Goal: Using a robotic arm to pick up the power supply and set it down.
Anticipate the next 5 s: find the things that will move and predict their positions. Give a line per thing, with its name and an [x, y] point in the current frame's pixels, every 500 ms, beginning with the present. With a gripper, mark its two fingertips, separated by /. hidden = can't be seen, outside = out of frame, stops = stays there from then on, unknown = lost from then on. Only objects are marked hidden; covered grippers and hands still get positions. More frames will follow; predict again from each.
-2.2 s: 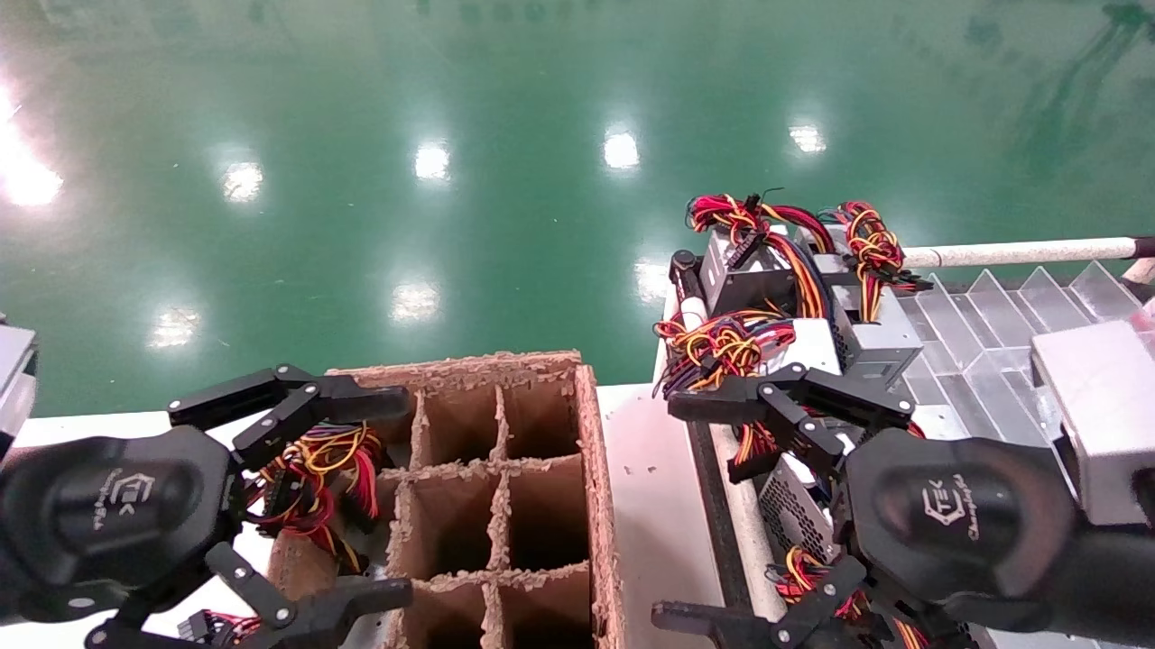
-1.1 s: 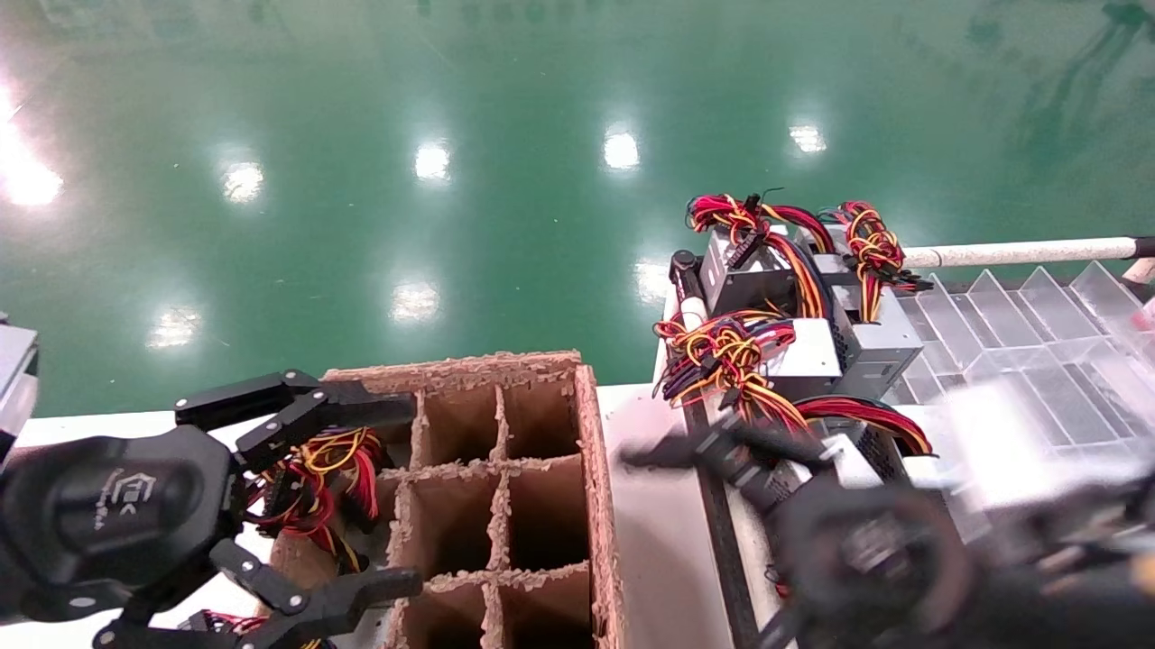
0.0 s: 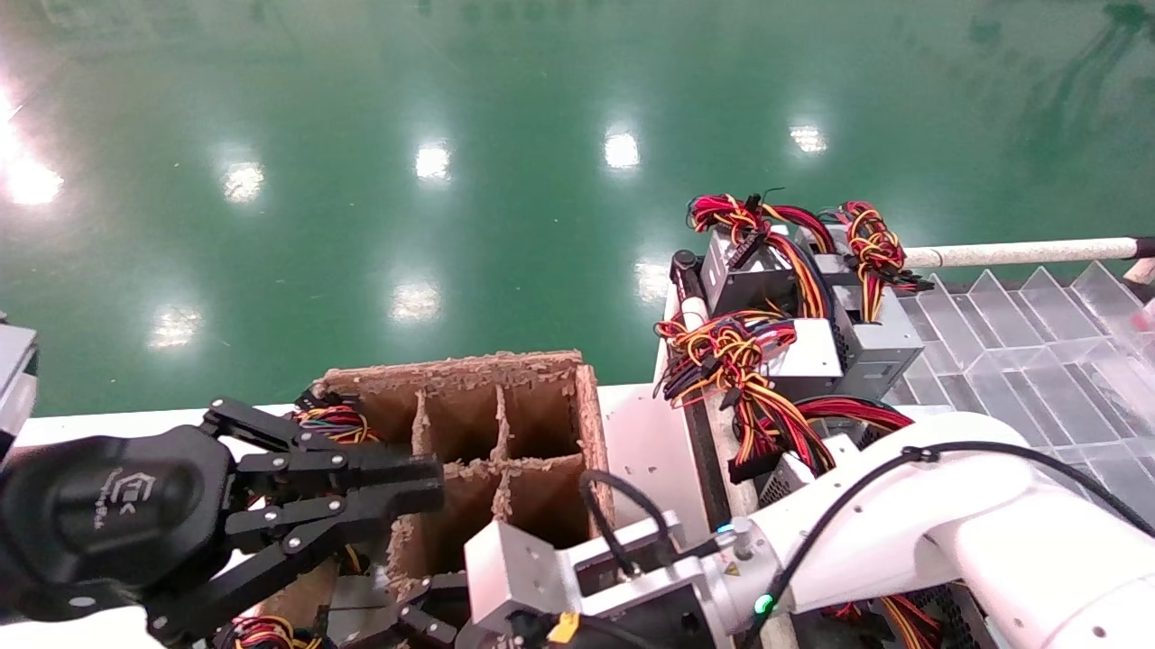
gray power supply with colored cables: hidden hidden hidden hidden hidden hidden [531, 599] [805, 576] [945, 600] [1031, 620] [999, 603]
robot's right gripper: outside outside outside outside outside outside [580, 556]/[578, 539] [865, 538]/[862, 522] [1021, 622]/[1018, 608] [1075, 629]/[1073, 618] [1025, 557]/[1024, 547]

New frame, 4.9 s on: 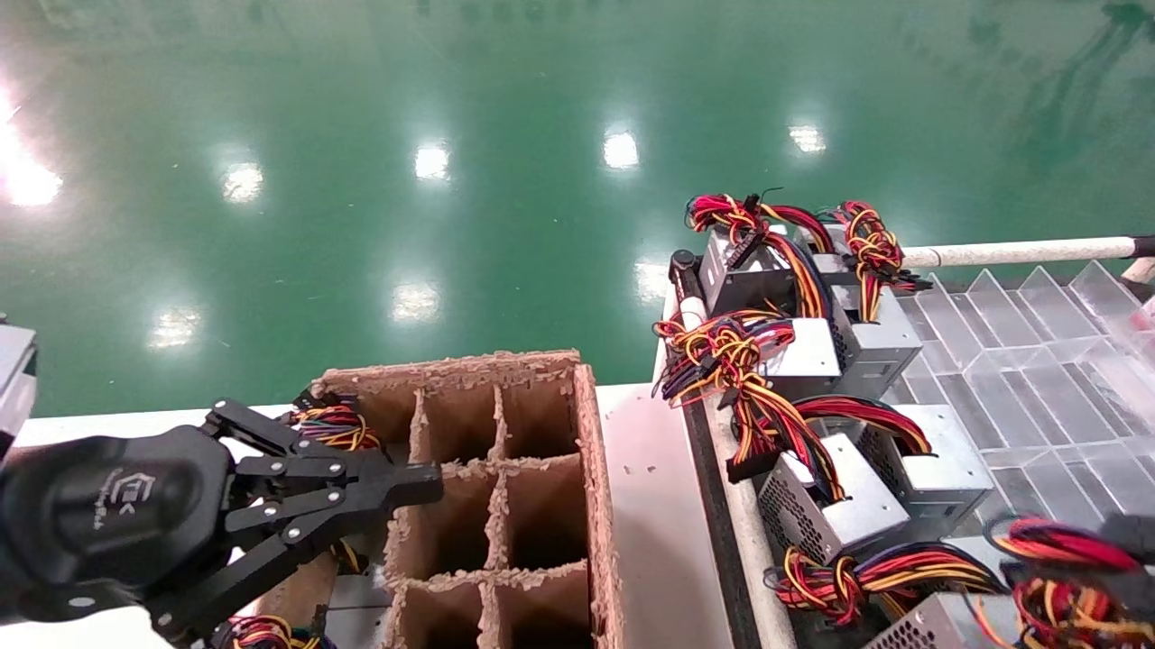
gray power supply with colored cables: [1025, 606] [912, 594] [882, 601] [873, 619] [858, 613] [860, 611] [858, 610] stops
robot's left gripper: [443, 486]/[443, 477] [443, 486]/[443, 477] [443, 486]/[443, 477] [443, 486]/[443, 477] [443, 486]/[443, 477] [443, 486]/[443, 477] [443, 489]/[443, 474] [440, 515]/[438, 452] [425, 560]/[422, 420] [409, 588]/[407, 403] [407, 592]/[405, 401]
robot's right gripper: [1051, 567]/[1050, 556] [921, 534]/[921, 525] [880, 583]/[879, 574] [887, 602]/[885, 589] [863, 575]/[856, 519] [822, 590]/[806, 461] [771, 623]/[753, 448] [720, 628]/[709, 448] [693, 618]/[693, 445] stops

